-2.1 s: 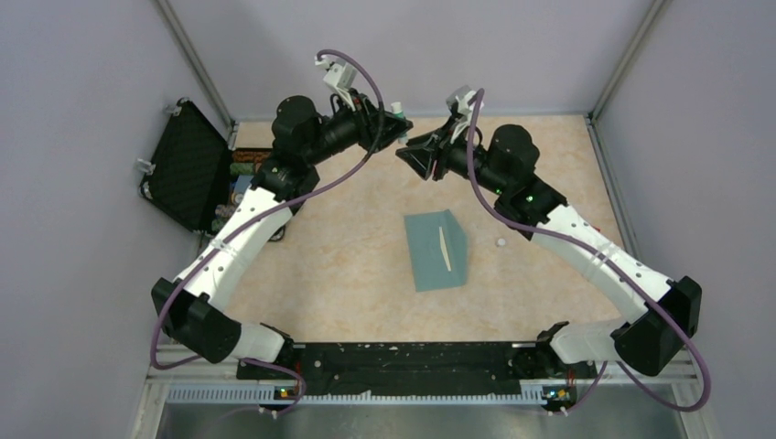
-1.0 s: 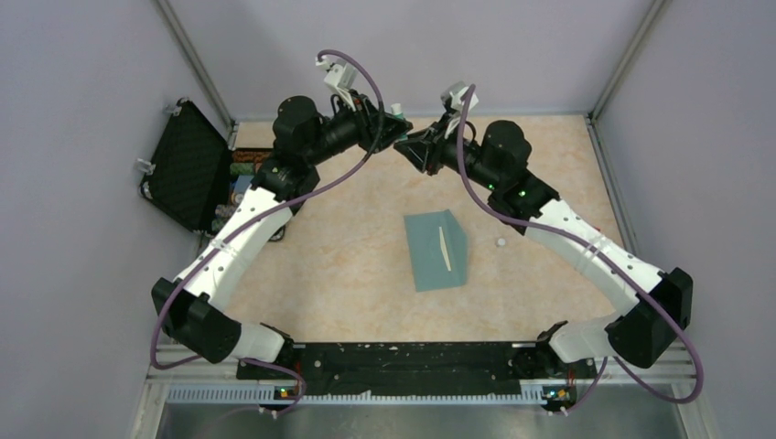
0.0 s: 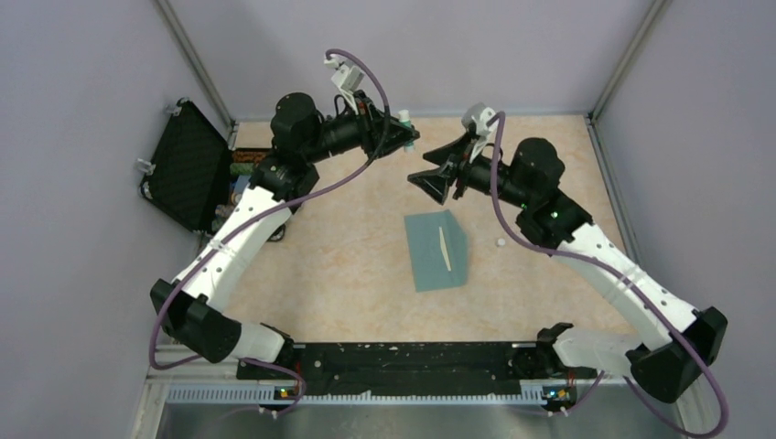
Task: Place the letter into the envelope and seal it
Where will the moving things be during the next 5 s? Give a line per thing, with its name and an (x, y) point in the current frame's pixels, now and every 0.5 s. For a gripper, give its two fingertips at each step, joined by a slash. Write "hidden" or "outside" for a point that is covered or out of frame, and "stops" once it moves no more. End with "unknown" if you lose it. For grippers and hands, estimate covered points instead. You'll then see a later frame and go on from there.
robot's right gripper: (410, 173)/(423, 155) (403, 160)/(417, 149) (401, 148)/(415, 136) (403, 142)/(410, 136) (398, 142)/(414, 129) (401, 141)/(412, 133) (402, 143)/(407, 139) (400, 164)/(402, 159) (413, 165)/(421, 153) (403, 162)/(415, 150) (400, 152)/(412, 141)

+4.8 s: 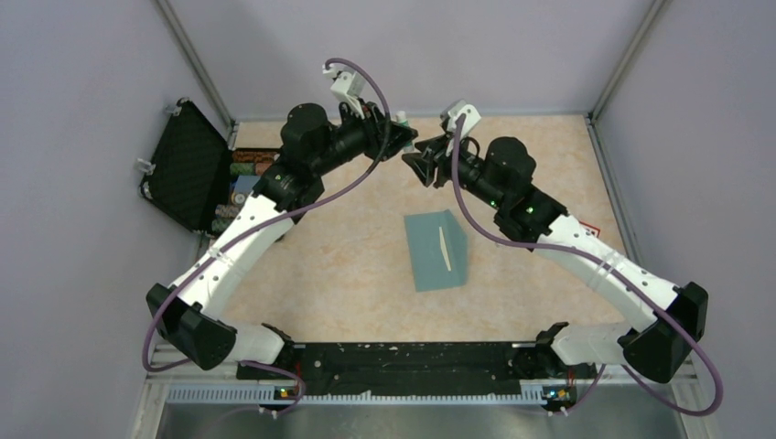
green and white glue stick: (405, 132) (405, 132) (411, 140) (413, 145) (406, 138) (399, 125) (400, 125) (400, 125) (402, 140) (405, 153) (398, 143)
robot's left gripper: (411, 130)/(416, 131) (411, 130)/(416, 131) (411, 129)/(416, 131) (425, 155)/(425, 159) (411, 133)/(414, 136) (405, 122)/(410, 124) (406, 123)/(411, 125) (406, 123)/(411, 125) (412, 137)/(414, 141) (414, 153)/(416, 157) (403, 137)/(407, 139)
robot's right gripper: (403, 154)/(413, 145) (399, 151)/(409, 142) (401, 149)/(403, 147) (410, 183)/(410, 179) (424, 176)/(439, 152) (402, 162)/(418, 145) (394, 146)/(407, 133) (399, 141)/(403, 138) (396, 162)/(397, 158) (398, 179)/(399, 175) (398, 182)/(402, 165)

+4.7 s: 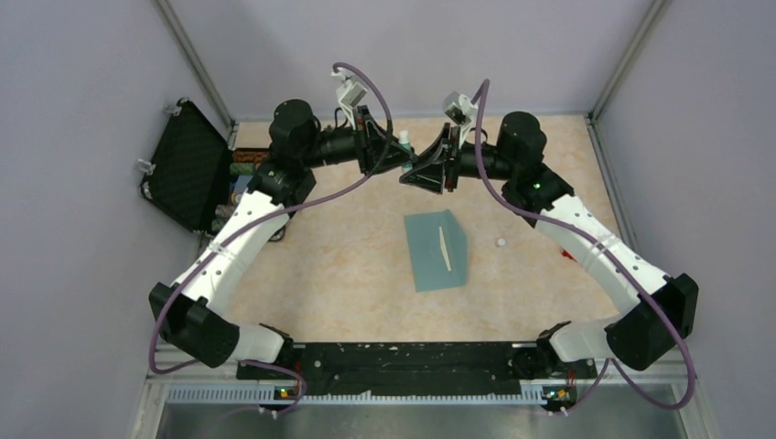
green and white glue stick: (406, 153) (392, 135) (394, 137) (394, 138) (396, 168) (417, 208) (415, 217) (414, 219) (416, 214) hidden hidden
robot's left gripper: (413, 149)/(415, 153) (398, 133)/(403, 135) (400, 135)/(404, 136) (400, 138)/(404, 139) (373, 155)/(391, 172) (383, 194)/(383, 221) (409, 202)/(402, 218) (413, 207)/(411, 210) (410, 208)/(410, 212) (417, 192)/(418, 198) (418, 194)/(419, 200)
robot's right gripper: (399, 178)/(401, 170) (395, 179)/(400, 161) (389, 166)/(397, 153) (392, 155)/(393, 154) (407, 181)/(408, 180) (423, 223)/(424, 223) (422, 231)/(422, 231) (421, 232)/(422, 232) (417, 215)/(427, 213) (417, 193)/(423, 192) (419, 193)/(422, 193)

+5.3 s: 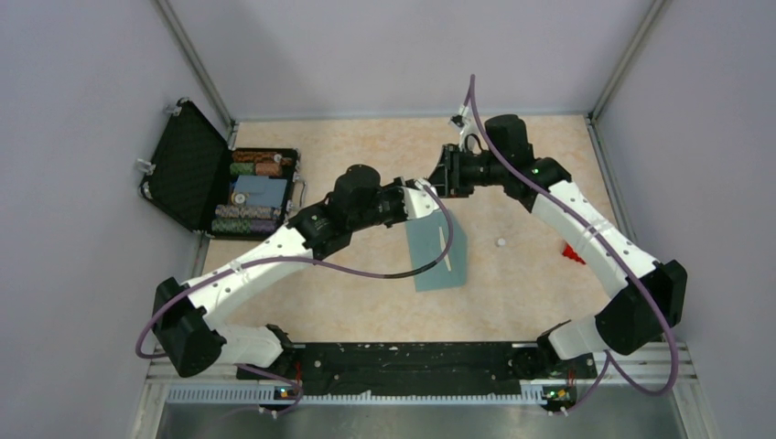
robot's left gripper: (418, 195)/(420, 201) (412, 195)/(419, 214) (412, 228)/(412, 228) (423, 226)/(423, 226) (417, 224)/(417, 224) stops
robot's right gripper: (418, 193)/(423, 193) (426, 195)/(430, 194) (457, 221)/(460, 216) (451, 234)/(452, 228) (440, 234)/(441, 228) (434, 240)/(434, 235) (431, 242)/(431, 237) (431, 244)/(431, 239) (432, 253)/(432, 248) (430, 245)/(430, 241) (431, 241)/(431, 236)

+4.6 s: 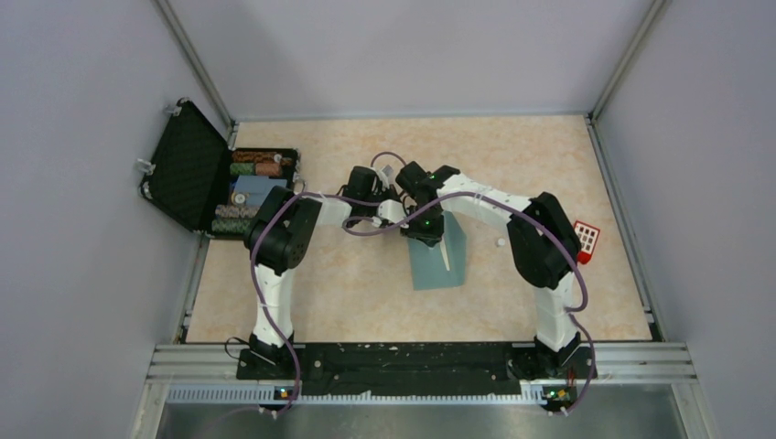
green and white glue stick: hidden hidden hidden hidden hidden hidden hidden hidden (475, 110) (464, 113) (445, 118)
robot's left gripper: (416, 223)/(416, 223) (416, 223)/(416, 223) (416, 223)/(416, 223) (416, 223)/(416, 223) (416, 223)/(416, 223) (415, 222)/(415, 222) (413, 222)/(413, 222) (412, 222)/(412, 221) (379, 102)/(393, 99) (401, 104)/(411, 116) (415, 122)/(419, 125)
robot's right gripper: (431, 244)/(431, 239) (431, 242)/(431, 237) (433, 249)/(433, 244) (436, 252)/(436, 248) (434, 241)/(435, 237) (429, 231)/(430, 227) (430, 216)/(432, 211) (439, 215)/(441, 209) (464, 158)/(469, 153) (458, 99)/(466, 93) (434, 116)/(441, 110)

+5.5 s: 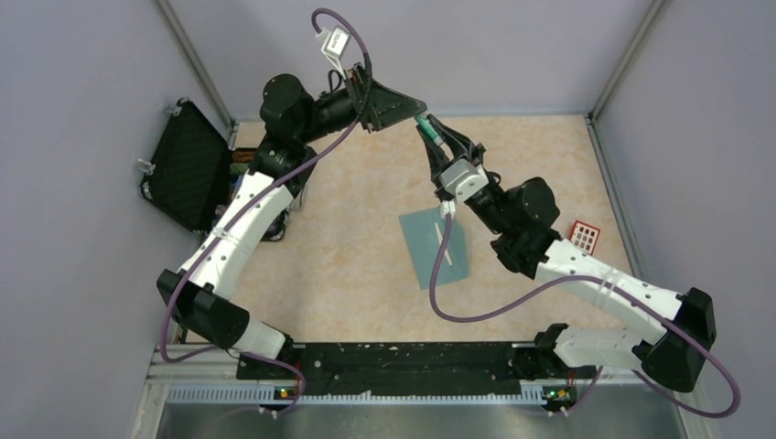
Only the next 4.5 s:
green and white glue stick: (428, 127) (428, 126) (427, 125) (420, 156) (420, 171) (426, 174) (430, 176) (429, 163) (427, 149) (422, 154)
robot's left gripper: (421, 104)/(424, 103) (423, 104)/(426, 103) (422, 104)/(423, 104) (416, 138)/(417, 138) (428, 161)/(429, 163) (434, 162)/(435, 165) (433, 156)/(436, 163) (437, 147)/(442, 157) (437, 143)/(441, 149) (435, 146)/(438, 149)
robot's right gripper: (420, 122)/(426, 116) (420, 119)/(427, 113) (418, 119)/(425, 113) (408, 177)/(426, 147) (431, 198)/(442, 179) (423, 196)/(427, 184) (424, 192)/(425, 188) (418, 179)/(420, 175) (417, 170)/(419, 167) (417, 168)/(421, 163)

